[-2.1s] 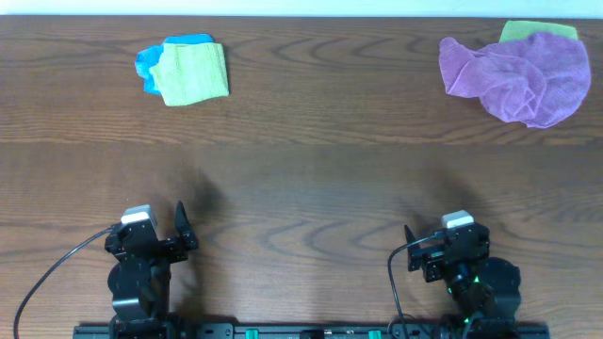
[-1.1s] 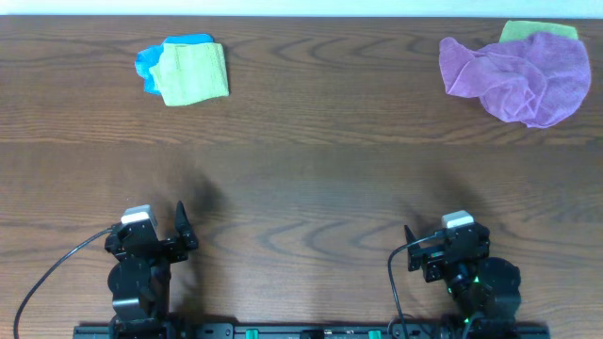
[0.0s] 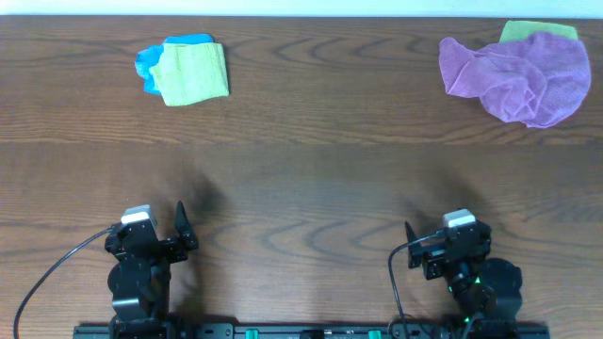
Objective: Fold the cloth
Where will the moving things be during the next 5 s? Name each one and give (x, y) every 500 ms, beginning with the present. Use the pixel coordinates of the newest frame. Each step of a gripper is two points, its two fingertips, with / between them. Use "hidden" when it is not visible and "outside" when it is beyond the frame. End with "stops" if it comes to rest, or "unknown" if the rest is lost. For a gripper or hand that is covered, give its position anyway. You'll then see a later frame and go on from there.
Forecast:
purple cloth: (494, 80) (494, 80) (494, 80) (494, 80) (494, 80) (494, 80) (493, 73) (480, 58) (435, 70) (398, 101) (396, 138)
robot's right gripper: (408, 224)/(456, 212) (411, 218)/(460, 206) (427, 188)/(484, 180) (445, 104)/(494, 113) (486, 69)/(524, 84) (486, 79)/(515, 92) (494, 82)/(494, 82) (494, 40)/(494, 40) (443, 47)/(443, 47) (424, 90)/(424, 90) (491, 203)/(491, 203)

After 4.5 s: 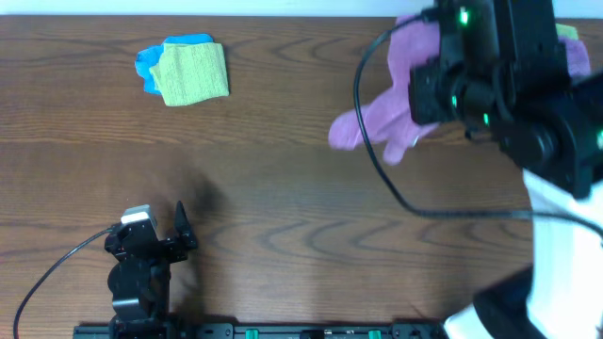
purple cloth: (398, 99) (397, 135) (387, 165) (354, 175) (346, 180) (343, 167) (340, 146) (335, 145) (335, 145) (336, 145) (342, 151)
robot's right gripper: (423, 84)/(423, 84) (491, 198)/(491, 198) (369, 170)/(420, 158) (371, 173)/(407, 165) (346, 185)/(372, 178) (351, 166)/(351, 166) (338, 127)/(382, 111) (381, 165)/(381, 165) (387, 171)/(387, 171) (383, 166)/(383, 166) (393, 184)/(393, 184)

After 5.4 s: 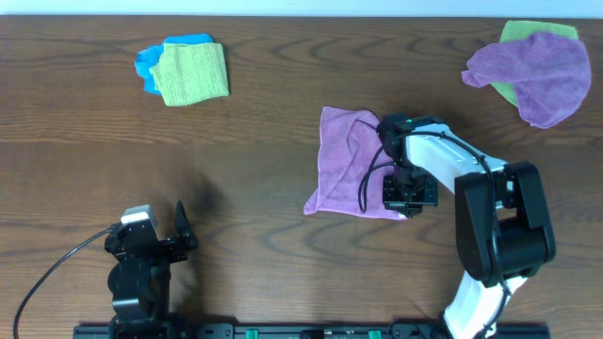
robot's right gripper: (411, 216)/(411, 216) (402, 184)/(402, 184) (426, 178)/(426, 178) (378, 182)/(378, 182) (360, 199)/(360, 199) (409, 158)/(409, 158) (394, 179)/(394, 179) (382, 192)/(382, 192) (407, 193)/(407, 193) (401, 206)/(401, 206) (411, 202)/(411, 202)

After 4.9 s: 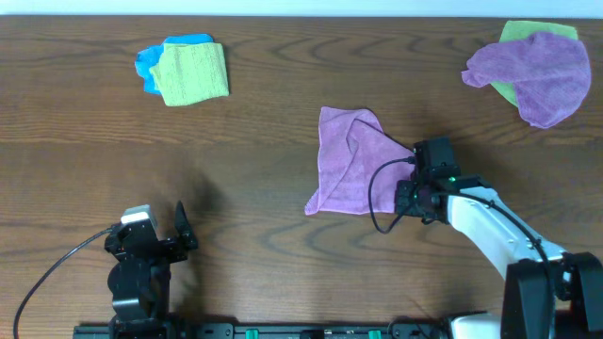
purple cloth: (358, 167) (362, 169) (367, 172) (372, 175) stops
robot's left gripper: (132, 213)/(180, 204) (132, 213)/(180, 204) (132, 213)/(180, 204) (132, 213)/(180, 204) (132, 213)/(180, 204) (132, 213)/(180, 204) (132, 212)/(180, 203) (202, 207)/(240, 224) (211, 198)/(244, 220) (249, 169)/(278, 186) (310, 108)/(339, 118)
robot's right gripper: (410, 201)/(410, 201) (406, 202)/(406, 202) (421, 212)/(421, 212) (434, 216)/(434, 216) (419, 141)/(419, 141) (362, 141)/(362, 141) (360, 148)/(372, 147) (373, 136)/(417, 130) (390, 165)/(438, 156) (391, 179)/(443, 171) (399, 165)/(444, 161)

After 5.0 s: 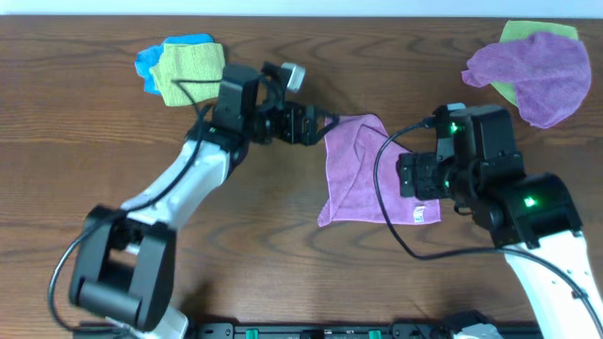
robot's left gripper: (310, 108)/(339, 118) (322, 108)/(340, 112) (324, 105)/(340, 107) (336, 111)/(338, 111) (328, 95)/(329, 95) (330, 108)/(331, 108) (327, 129)/(327, 130) (343, 123)/(344, 123) (336, 128)/(337, 128) (326, 123)/(327, 124) (322, 122)/(322, 122)
robot's right gripper: (399, 165)/(444, 161) (416, 157)/(437, 157) (407, 153)/(443, 154) (413, 154)/(441, 154) (421, 153)/(445, 154) (422, 158)/(440, 158) (432, 159)/(432, 159) (436, 168)/(436, 168) (434, 177)/(434, 177) stops

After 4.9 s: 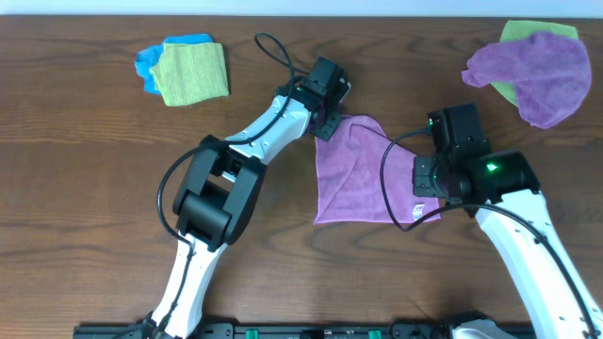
purple cloth: (369, 174) (355, 169) (337, 160) (330, 155) stops
robot's left gripper: (323, 122)/(323, 122) (309, 116)/(309, 117) (271, 107)/(272, 107) (292, 82)/(293, 82) (303, 98)/(304, 99) (314, 88)/(315, 89) (249, 117)/(250, 118) (255, 174)/(256, 175) (269, 198)/(269, 198) (278, 200)/(278, 200) (272, 198)/(289, 196)
robot's right gripper: (433, 176)/(433, 176) (433, 176)/(433, 176) (430, 175)/(430, 175) (407, 165)/(407, 165) (426, 161)/(426, 161) (432, 142)/(432, 142) (426, 147)/(426, 147) (424, 158)/(424, 158) (419, 177)/(419, 177) (417, 175)/(417, 175) (413, 169)/(426, 173)

